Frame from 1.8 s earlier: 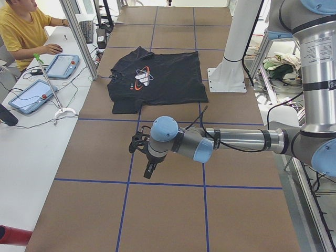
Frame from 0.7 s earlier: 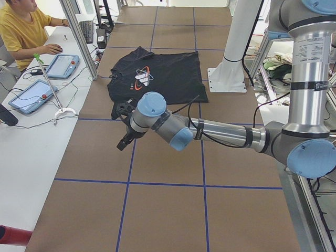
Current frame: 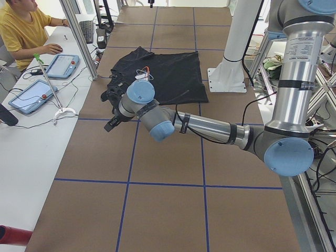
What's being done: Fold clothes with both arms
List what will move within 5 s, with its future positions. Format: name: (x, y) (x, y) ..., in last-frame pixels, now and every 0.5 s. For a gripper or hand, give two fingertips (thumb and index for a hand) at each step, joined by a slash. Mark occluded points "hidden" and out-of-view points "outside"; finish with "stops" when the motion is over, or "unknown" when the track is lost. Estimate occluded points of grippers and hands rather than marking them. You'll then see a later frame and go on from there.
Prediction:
robot's left gripper: (109, 128)/(123, 117) (102, 121)/(116, 110) (103, 119)/(117, 109) stops
robot's right gripper: (151, 8)/(149, 4) (144, 22)/(143, 17) (139, 37)/(139, 33) (140, 44)/(139, 39) (140, 46)/(139, 43) (140, 48)/(139, 44) (140, 49)/(139, 46) (139, 48)/(139, 47) (137, 45)/(137, 45) (133, 44)/(133, 44) (131, 53)/(131, 53)

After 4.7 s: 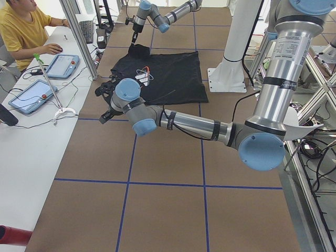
robot's left gripper: (105, 120)/(119, 110) (105, 120)/(119, 110) (105, 120)/(119, 110) (105, 120)/(119, 109) (104, 112)/(116, 101) (104, 109)/(110, 98) (104, 114)/(108, 103) (109, 116)/(113, 105) (114, 114)/(116, 108) stops
robot's right gripper: (132, 47)/(132, 46) (132, 56)/(132, 56) (134, 64)/(134, 64) (134, 65)/(135, 63) (136, 52)/(137, 46) (140, 37)/(140, 31) stops

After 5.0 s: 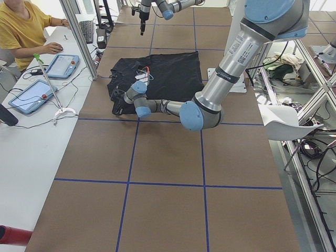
human hand on the left: (56, 46)/(63, 49) (55, 45)/(62, 48) (55, 45)/(60, 47) (54, 44)/(59, 46) (54, 44)/(59, 46) (54, 43)/(59, 46) (54, 43)/(59, 45) (50, 38)/(54, 40) (38, 22)/(39, 22) (25, 7)/(24, 3) (16, 6)/(12, 2)
robot's left gripper: (115, 114)/(117, 110) (115, 114)/(116, 111) (116, 113)/(116, 111) (116, 113)/(117, 111) (116, 110)/(116, 110) (116, 98)/(116, 98) (121, 88)/(121, 88) (128, 82)/(128, 82) (128, 81)/(128, 81) (130, 80)/(130, 80) (134, 79)/(134, 73)

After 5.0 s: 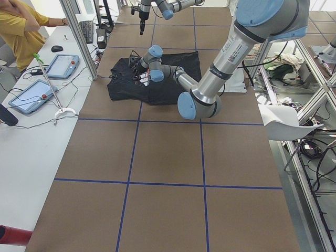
human hand on the left: (16, 6)/(12, 2) (17, 7)/(13, 2) (18, 8)/(14, 3) (23, 11)/(21, 7) (33, 19)/(37, 17) (40, 36)/(45, 36) (45, 46)/(50, 47) stops
robot's left gripper: (133, 80)/(133, 74) (146, 75)/(149, 65) (165, 79)/(167, 68) (185, 86)/(186, 75) (201, 95)/(201, 85) (208, 102)/(207, 92) (208, 101)/(208, 94) (205, 101)/(205, 95) stops
robot's right gripper: (141, 35)/(141, 30) (146, 37)/(146, 32) (165, 41)/(166, 37) (183, 48)/(183, 43) (190, 51)/(190, 46) stops

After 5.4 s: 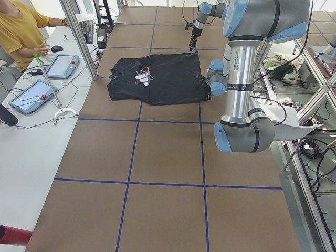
human hand on the left: (44, 45)/(50, 46) (44, 44)/(50, 45) (44, 44)/(50, 44) (46, 45)/(52, 46) (48, 46)/(54, 47) (48, 46)/(55, 48) (49, 46)/(56, 48) (49, 46)/(56, 47) (50, 45)/(57, 46) (52, 46)/(59, 47) (55, 46)/(62, 49)
robot's left gripper: (205, 101)/(205, 99) (205, 97)/(205, 96) (205, 96)/(205, 96) (204, 96)/(204, 96) (204, 96)/(204, 96) (204, 95)/(204, 95) (203, 95)/(203, 95) (203, 95)/(203, 95) (202, 95)/(202, 94) (198, 88)/(199, 88) (199, 81)/(199, 80)
robot's right gripper: (190, 51)/(190, 46) (190, 51)/(189, 46) (189, 52)/(189, 47) (192, 52)/(191, 47) (196, 54)/(195, 50) (197, 54)/(197, 51) (197, 54)/(197, 51) (197, 54)/(197, 52) (195, 52)/(195, 52) (191, 49)/(191, 49) (194, 46)/(194, 46)

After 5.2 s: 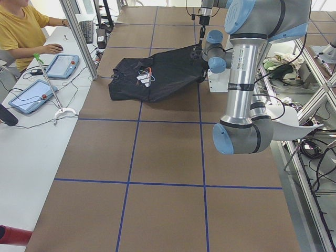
black printed T-shirt: (157, 75) (156, 78) (155, 80) (151, 81) (147, 81) (143, 80) stops
robot's left gripper: (202, 78)/(202, 77) (207, 76)/(207, 75) (185, 83)/(185, 82) (163, 85)/(163, 84) (146, 83)/(147, 83) (130, 86)/(130, 86) (122, 90)/(123, 90) (118, 96)/(118, 96) (118, 99)/(118, 99) (118, 98)/(119, 97) (119, 97)/(124, 89)
robot's right gripper: (200, 44)/(200, 44) (203, 40)/(203, 40) (185, 45)/(185, 45) (167, 40)/(167, 40) (154, 36)/(154, 36) (144, 35)/(144, 35) (140, 38)/(140, 38) (139, 41)/(139, 41) (138, 44)/(138, 44) (136, 46)/(136, 46) (134, 42)/(137, 39)

